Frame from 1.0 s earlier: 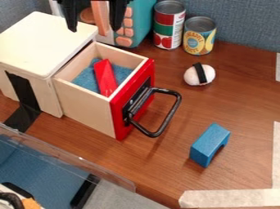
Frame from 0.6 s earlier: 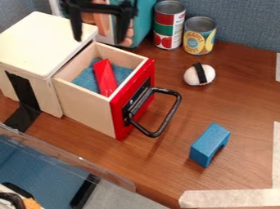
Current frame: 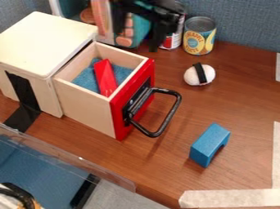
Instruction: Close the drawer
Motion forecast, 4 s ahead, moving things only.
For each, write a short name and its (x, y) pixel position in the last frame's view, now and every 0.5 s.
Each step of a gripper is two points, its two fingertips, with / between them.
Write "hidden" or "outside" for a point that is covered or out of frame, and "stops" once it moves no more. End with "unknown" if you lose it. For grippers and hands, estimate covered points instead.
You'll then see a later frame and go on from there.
red-fronted wooden drawer: (109, 90) (109, 90) (109, 90) (109, 90) (109, 90) (85, 80) (58, 69) (52, 67) (52, 67)
black robot gripper: (117, 34)/(153, 51) (154, 49)/(177, 71) (190, 65)/(201, 91) (210, 88)/(209, 120) (196, 104)/(188, 139) (166, 96)/(157, 129) (132, 81)/(124, 111) (145, 68)/(143, 95) (179, 53)/(188, 77)

